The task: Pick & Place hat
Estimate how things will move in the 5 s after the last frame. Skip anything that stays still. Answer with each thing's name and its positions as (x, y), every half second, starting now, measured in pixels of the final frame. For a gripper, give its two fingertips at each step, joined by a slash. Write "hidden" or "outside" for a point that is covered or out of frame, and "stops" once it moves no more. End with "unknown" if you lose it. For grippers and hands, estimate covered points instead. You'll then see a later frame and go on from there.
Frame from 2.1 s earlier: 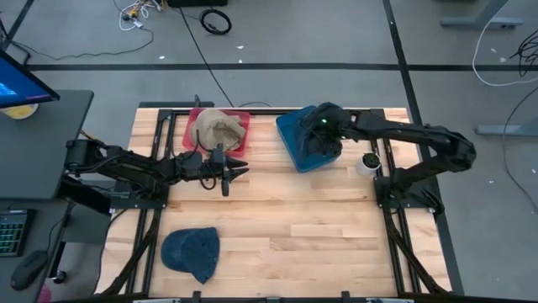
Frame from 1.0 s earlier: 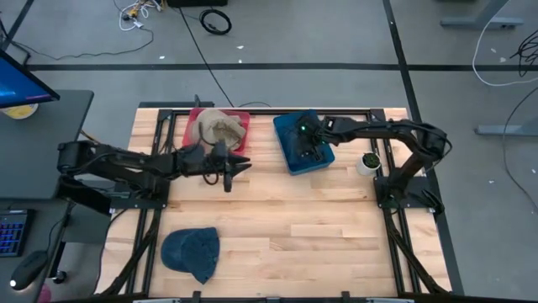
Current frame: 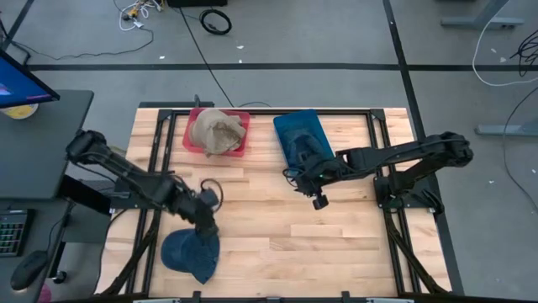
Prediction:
blue baseball cap: (192, 253) (192, 253) (195, 251) (242, 220) (263, 198) (264, 201) (266, 198) (281, 164) (308, 137) (301, 147) (298, 143)
robot's left gripper: (210, 218)/(215, 225) (185, 239)/(192, 245) (191, 240)/(194, 243) (236, 208)/(236, 208) (260, 190)/(260, 191) (260, 190)/(260, 190) (261, 175)/(262, 181) (256, 148)/(262, 160) (251, 139)/(257, 149) (249, 131)/(255, 140) (248, 129)/(254, 138)
robot's right gripper: (295, 189)/(292, 181) (290, 190)/(287, 181) (282, 190)/(279, 181) (262, 207)/(257, 192) (263, 197)/(261, 184) (267, 189)/(267, 183) (270, 184)/(270, 182) (289, 152)/(289, 151) (322, 127)/(323, 126) (311, 139)/(312, 137) (309, 142)/(313, 134)

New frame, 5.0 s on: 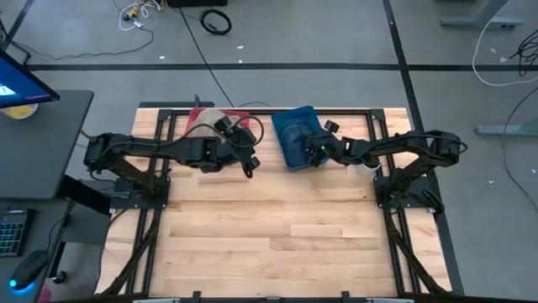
robot's left gripper: (248, 129)/(254, 138) (248, 129)/(254, 138) (248, 129)/(254, 138) (248, 129)/(254, 138) (248, 130)/(255, 139) (248, 130)/(254, 139) (248, 130)/(254, 139) (242, 126)/(249, 135) (221, 140)/(227, 151) (210, 155)/(214, 165) (208, 162)/(210, 173)
robot's right gripper: (309, 142)/(313, 134) (308, 135)/(314, 126) (296, 155)/(299, 149) (299, 154)/(299, 153) (301, 147)/(302, 147) (302, 146)/(302, 146) (304, 147)/(307, 142) (315, 139)/(321, 131) (331, 145)/(335, 135) (344, 156)/(346, 145) (349, 163)/(349, 153)

